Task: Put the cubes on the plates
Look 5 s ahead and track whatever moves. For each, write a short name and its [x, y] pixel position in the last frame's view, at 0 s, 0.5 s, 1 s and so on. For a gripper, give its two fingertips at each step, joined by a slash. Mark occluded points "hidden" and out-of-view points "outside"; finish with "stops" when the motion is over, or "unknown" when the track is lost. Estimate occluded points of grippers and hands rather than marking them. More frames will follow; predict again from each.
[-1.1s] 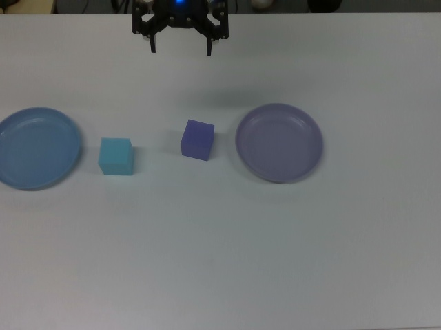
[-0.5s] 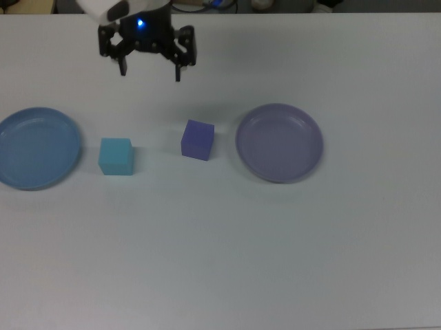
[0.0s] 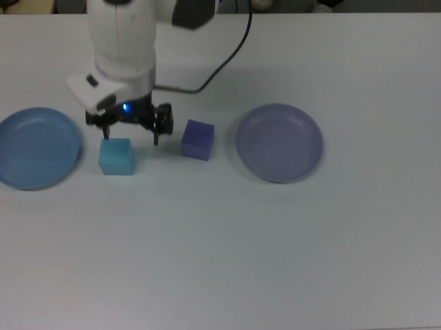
light blue cube: [116, 156] [115, 157] [110, 156] [66, 148] [31, 142] [24, 142] stops
purple cube: [198, 140] [198, 140] [198, 140] [198, 140] [198, 140] [198, 140] [198, 140] [198, 140] [199, 140] [225, 138] [269, 136]
gripper: [109, 137]/[154, 142] [87, 155]/[128, 162] [93, 152]/[129, 158] [63, 149]/[90, 155] [3, 132]/[31, 139] [15, 136]/[57, 146] [111, 131]/[152, 136] [173, 130]/[212, 138] [180, 137]/[212, 145] [215, 133]/[242, 137] [258, 131]/[284, 134]

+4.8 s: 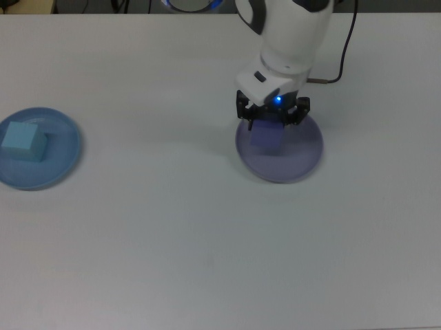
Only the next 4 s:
purple cube: [267, 132] [271, 144] stops
gripper: [252, 128]/[279, 131] [257, 129]/[295, 133] [225, 81]/[271, 91] [149, 38]/[200, 40] [162, 43]/[211, 43] [172, 48]/[221, 46] [172, 46]/[222, 45] [167, 44]/[217, 45] [161, 43]/[211, 46]

